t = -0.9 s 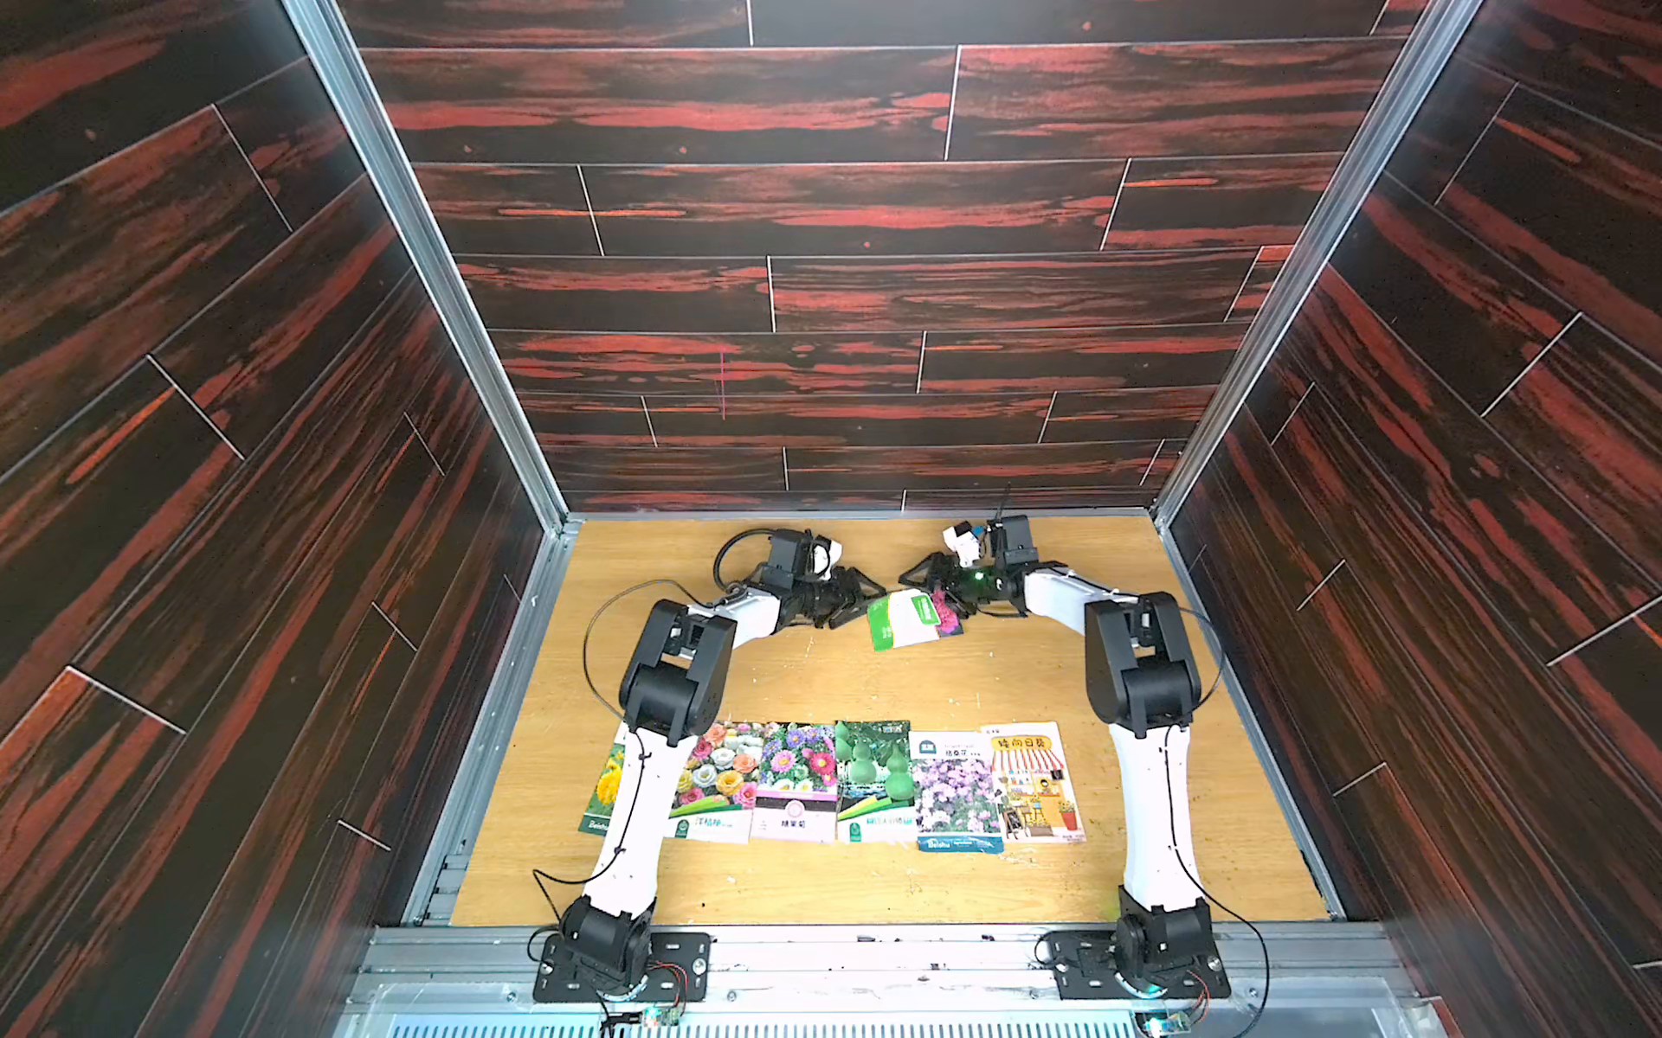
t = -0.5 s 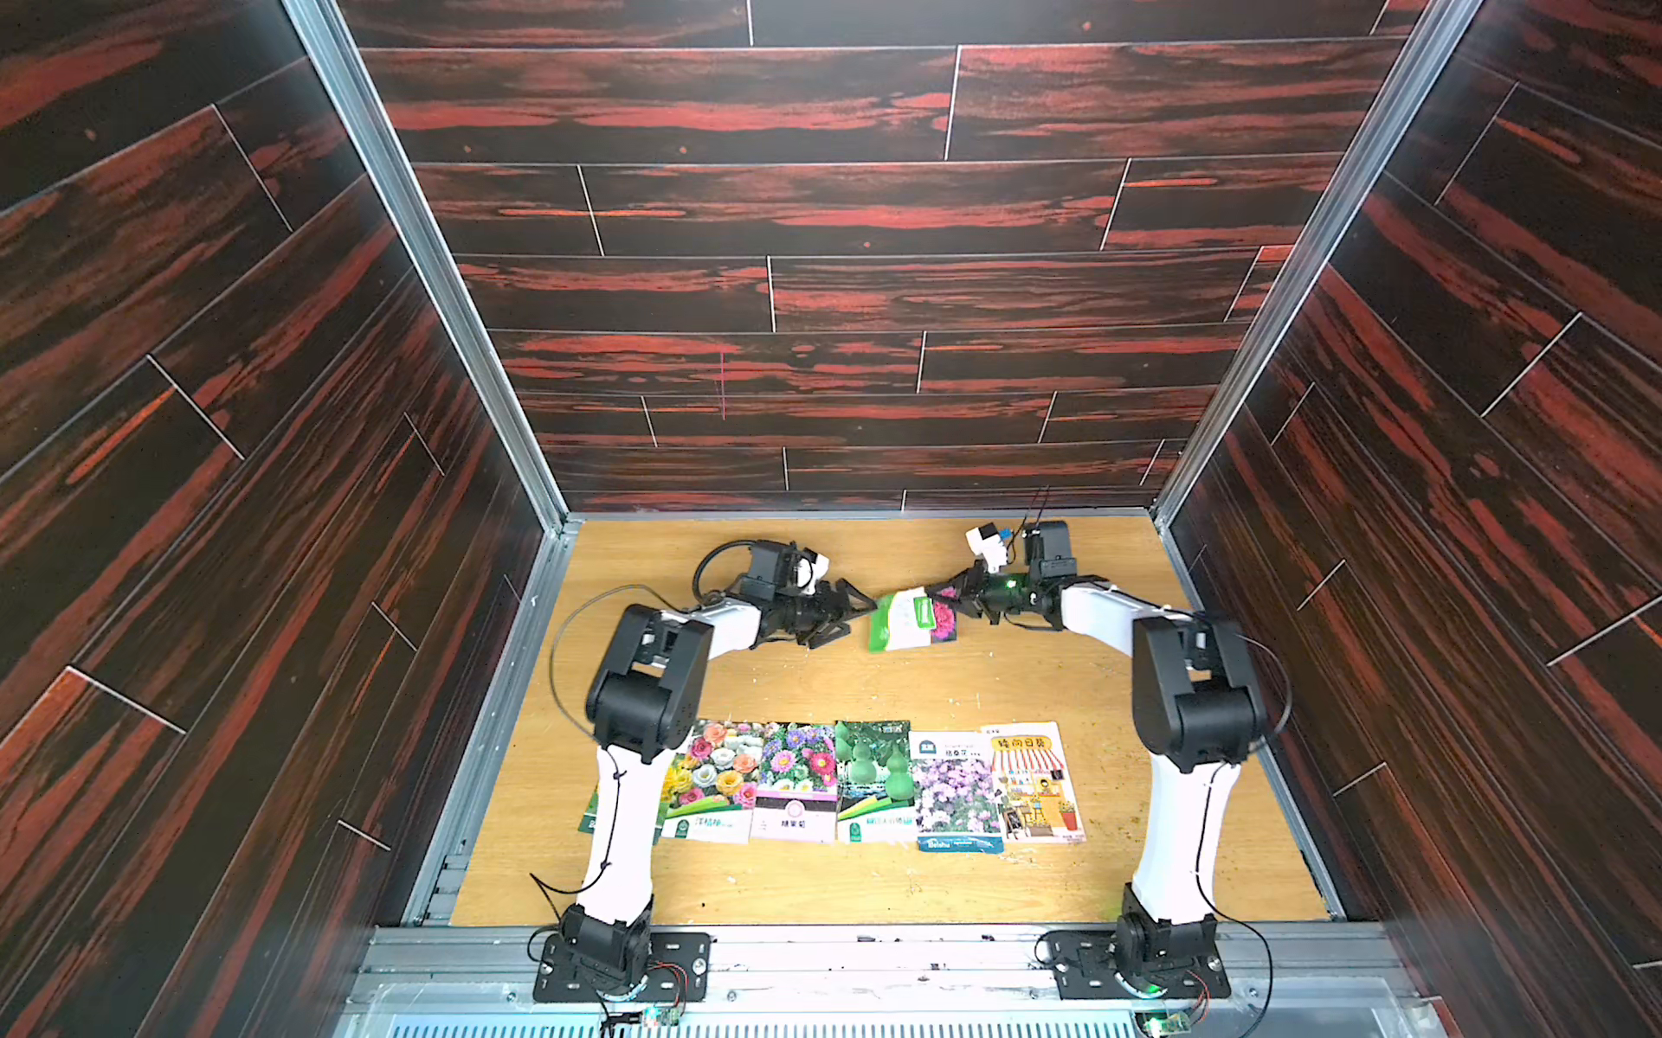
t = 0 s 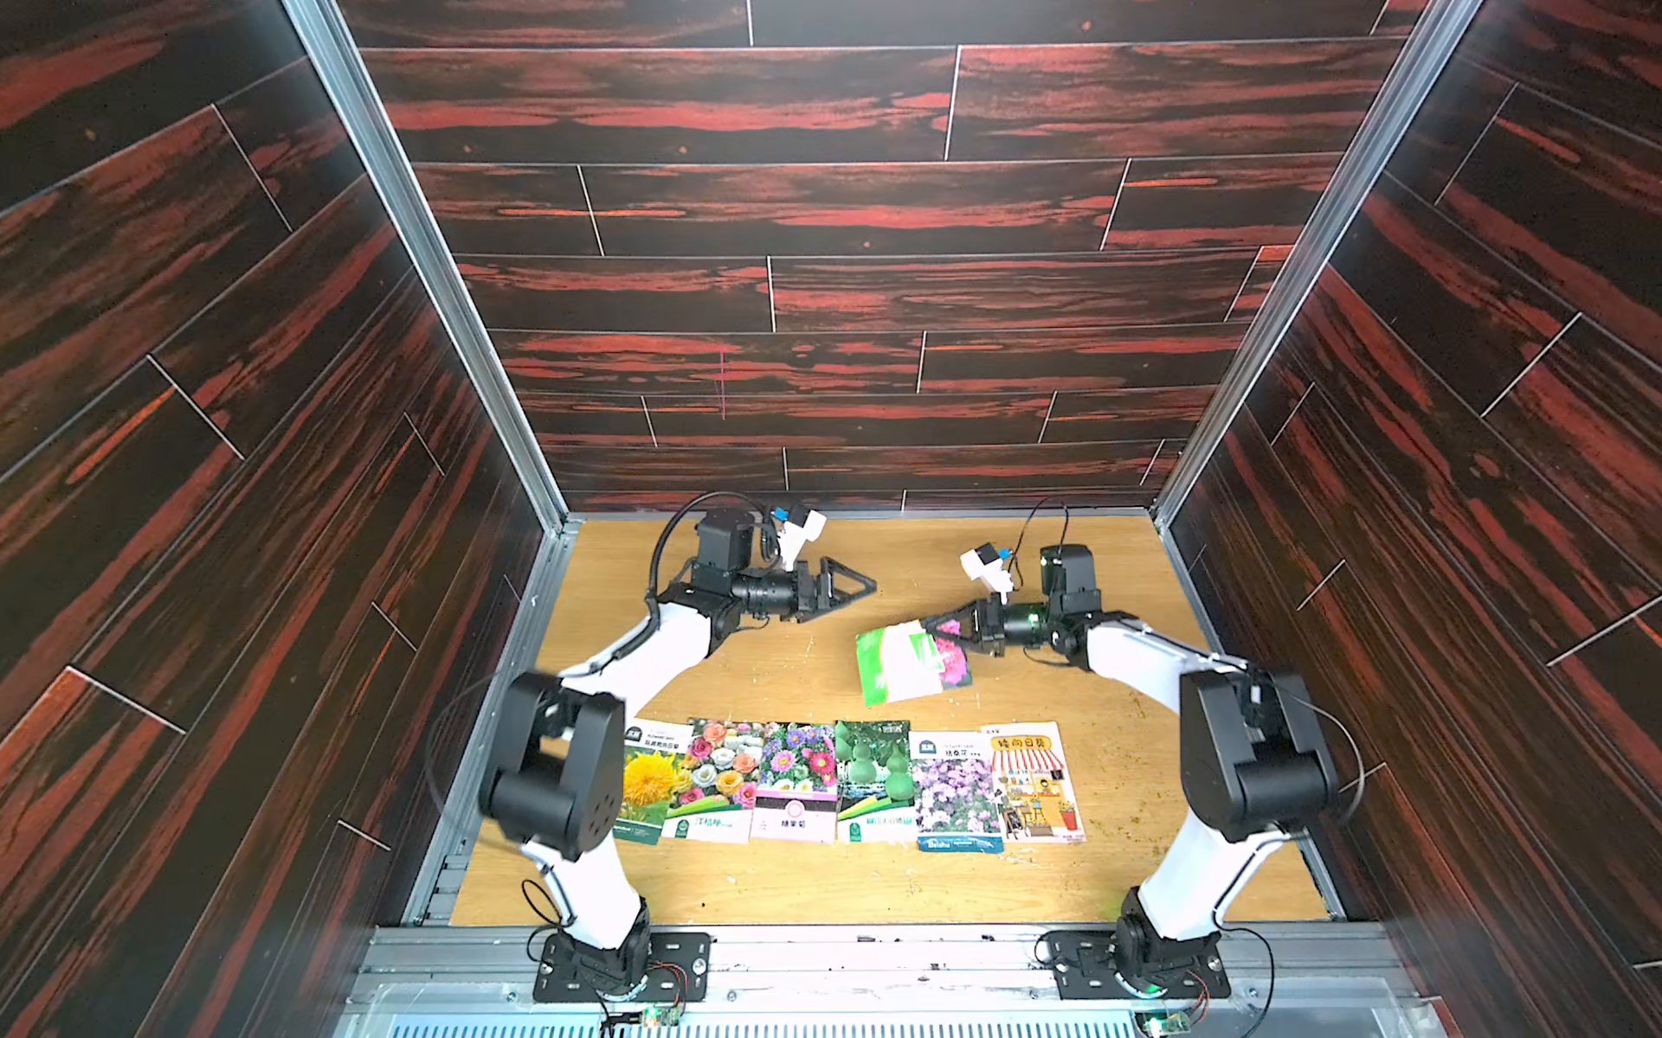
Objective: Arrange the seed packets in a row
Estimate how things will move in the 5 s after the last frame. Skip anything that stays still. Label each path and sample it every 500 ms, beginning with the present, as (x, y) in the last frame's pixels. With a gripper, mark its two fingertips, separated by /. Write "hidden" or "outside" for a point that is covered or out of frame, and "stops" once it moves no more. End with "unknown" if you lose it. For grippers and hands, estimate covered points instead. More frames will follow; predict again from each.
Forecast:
green and white seed packet with pink flowers: (914, 659) (901, 682) (903, 676) (947, 674) (1034, 683) (1044, 631) (1050, 628) (1053, 645) (1056, 660) (1061, 653) (1068, 670)
robot's left gripper: (852, 599)/(876, 588) (836, 635)/(872, 641) (862, 664)/(889, 674) (889, 644)/(891, 644) (1036, 695)/(1039, 695) (1027, 651)/(1029, 650) (1036, 649)/(1038, 648) (1009, 645)/(1033, 638) (1034, 639)/(1047, 632) stops
robot's right gripper: (928, 628)/(928, 628) (916, 646)/(915, 647) (917, 643)/(917, 643) (938, 610)/(946, 620) (1043, 636)/(1077, 669) (1061, 680)/(1088, 714) (1064, 678)/(1066, 680) (1070, 693)/(1070, 693) (1075, 700)/(1075, 700) (1079, 698)/(1079, 698) (1097, 683)/(1129, 713)

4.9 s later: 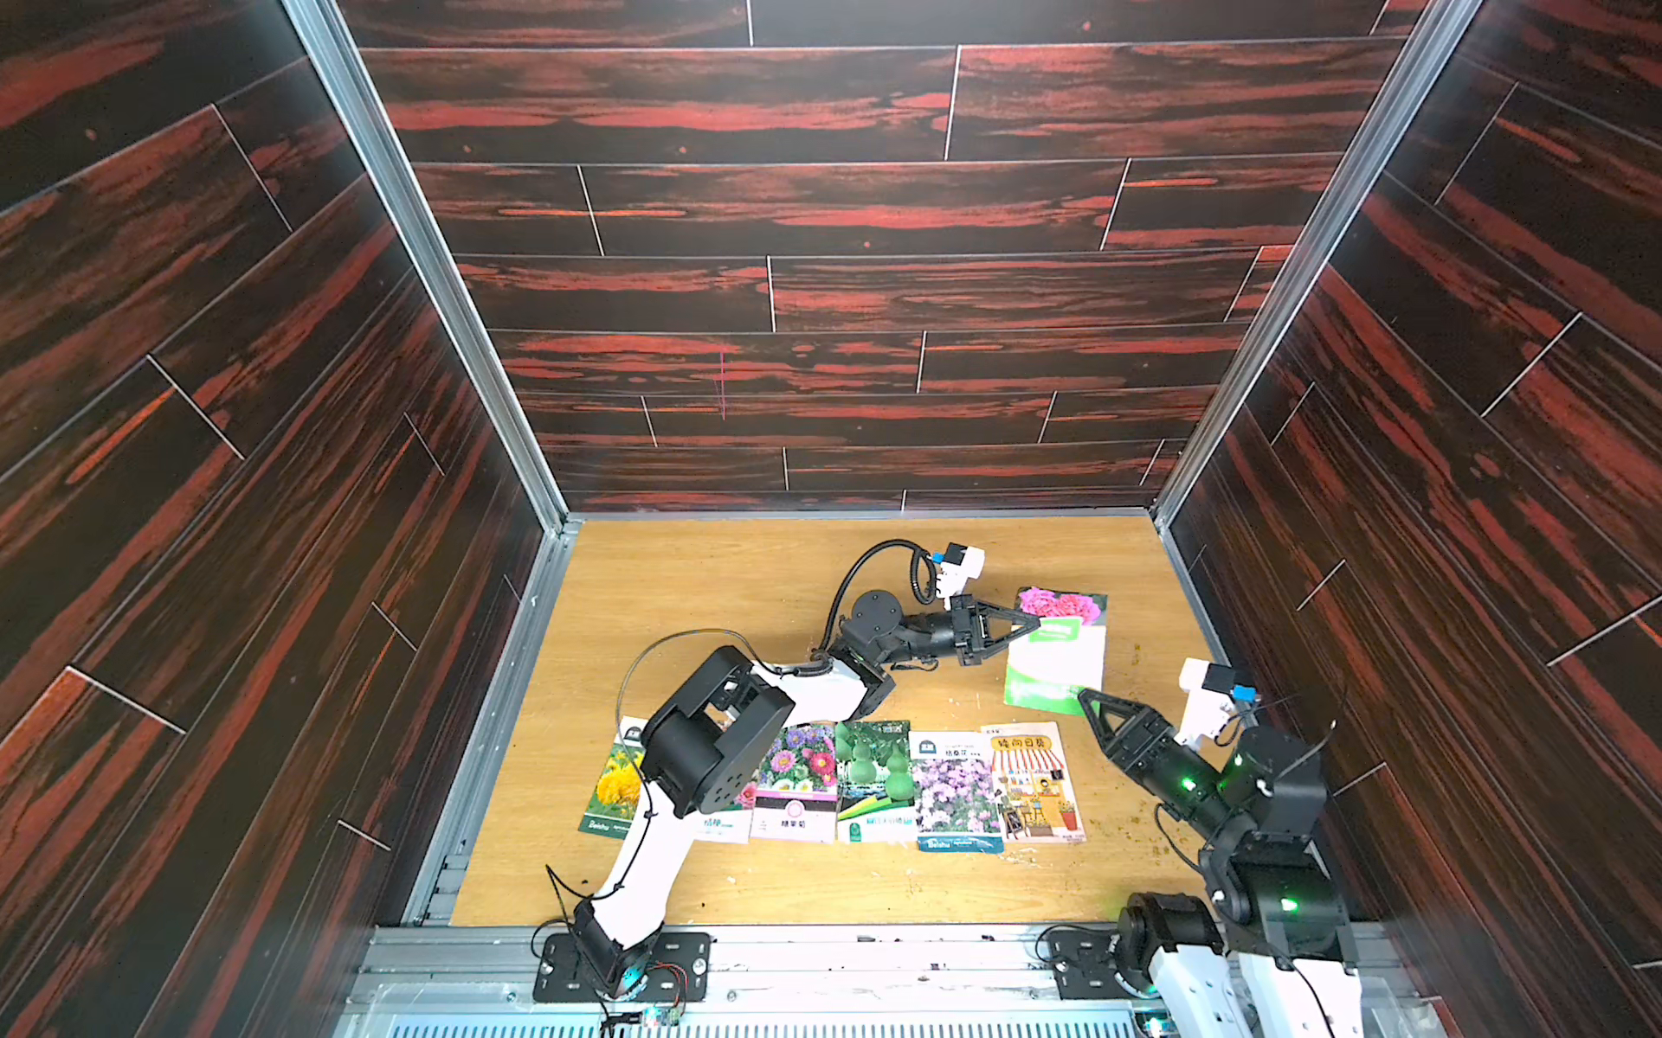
green and white seed packet with pink flowers: (1057, 651) (1111, 746) (1114, 769) (1109, 771) stops
robot's left gripper: (1039, 623)/(1040, 622) (1107, 726)/(1108, 726) (1084, 732)/(1085, 731) (1090, 746)/(1091, 745) (1081, 755)/(1104, 745) (1073, 772)/(1121, 755) (1080, 749)/(1148, 739) (959, 676)/(1034, 685) (601, 637)/(671, 613) (568, 673)/(629, 649) (587, 663)/(649, 643)
robot's right gripper: (1082, 693)/(1095, 705) (1153, 661)/(1215, 708) (1122, 692)/(1156, 748) (1127, 690)/(1150, 747) (1111, 717)/(1129, 774) (1116, 705)/(1134, 761) (1119, 702)/(1136, 757) (1117, 701)/(1135, 756) (1067, 636)/(1118, 667) (1100, 673)/(1164, 696) (1095, 656)/(1155, 670)

